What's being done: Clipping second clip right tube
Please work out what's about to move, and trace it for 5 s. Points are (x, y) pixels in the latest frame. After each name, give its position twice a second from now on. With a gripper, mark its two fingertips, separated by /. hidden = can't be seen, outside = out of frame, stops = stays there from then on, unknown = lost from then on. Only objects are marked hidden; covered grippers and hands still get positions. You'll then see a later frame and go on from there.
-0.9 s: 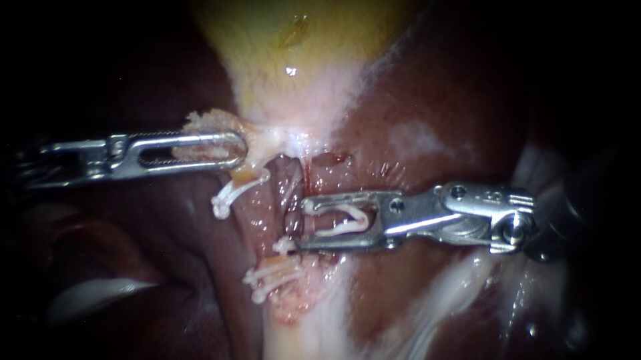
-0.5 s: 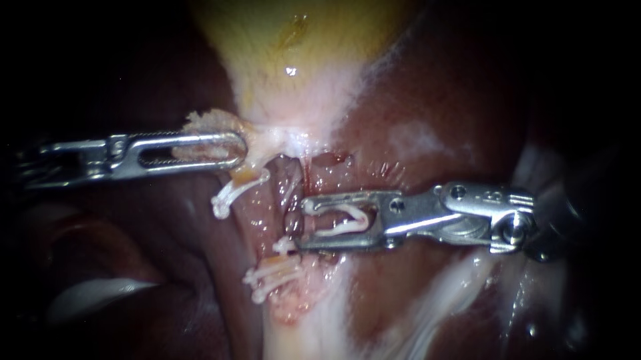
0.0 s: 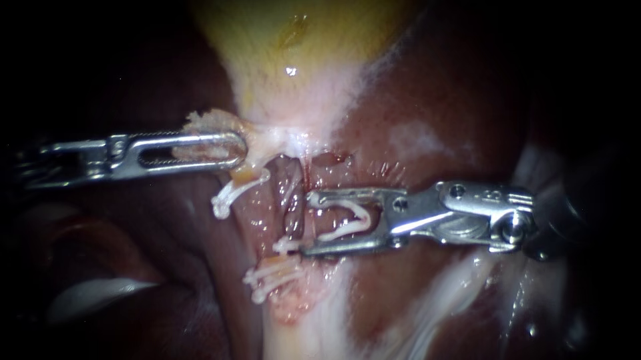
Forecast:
white surgical clip: (342, 216) (343, 213) (348, 212) (340, 216) (329, 227) (319, 237) (312, 246) (313, 246) (307, 243) (300, 235) (297, 231)
right gripper: (309, 197)/(301, 250) (311, 192)/(303, 249) (318, 191)/(309, 244) (312, 196)/(302, 248) (300, 207)/(293, 259) (289, 217)/(284, 269) (279, 226)/(278, 278) (279, 227)/(279, 280) (271, 226)/(272, 272) (263, 226)/(264, 251) (260, 226)/(261, 238)

